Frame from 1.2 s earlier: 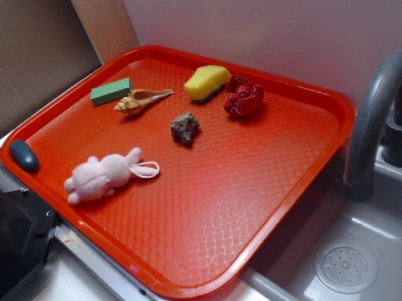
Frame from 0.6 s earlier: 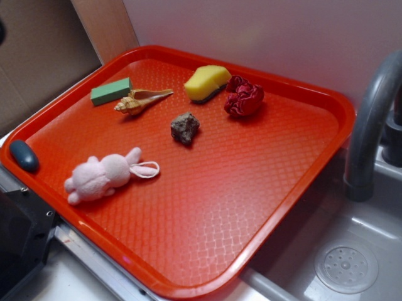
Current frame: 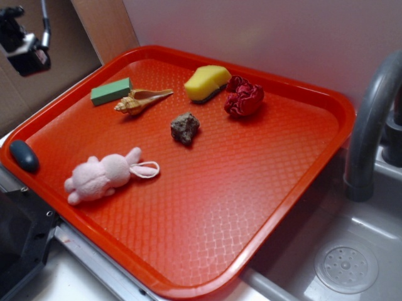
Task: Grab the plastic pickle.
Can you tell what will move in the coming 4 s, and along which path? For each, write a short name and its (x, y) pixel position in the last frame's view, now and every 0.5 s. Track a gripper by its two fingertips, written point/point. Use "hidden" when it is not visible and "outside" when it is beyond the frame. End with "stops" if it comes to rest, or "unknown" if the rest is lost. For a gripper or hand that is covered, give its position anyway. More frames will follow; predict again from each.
dark green plastic pickle: (24, 156) (24, 156) (24, 156) (24, 156) (30, 154) (42, 150) (55, 147) (32, 151) (5, 157)
robot's right gripper: outside/(37, 64) outside/(44, 101) outside/(30, 123) outside/(30, 123) outside/(30, 123) (29, 144)/(73, 132) (42, 143)/(79, 133) (45, 147)/(72, 142) (12, 115)/(34, 115)

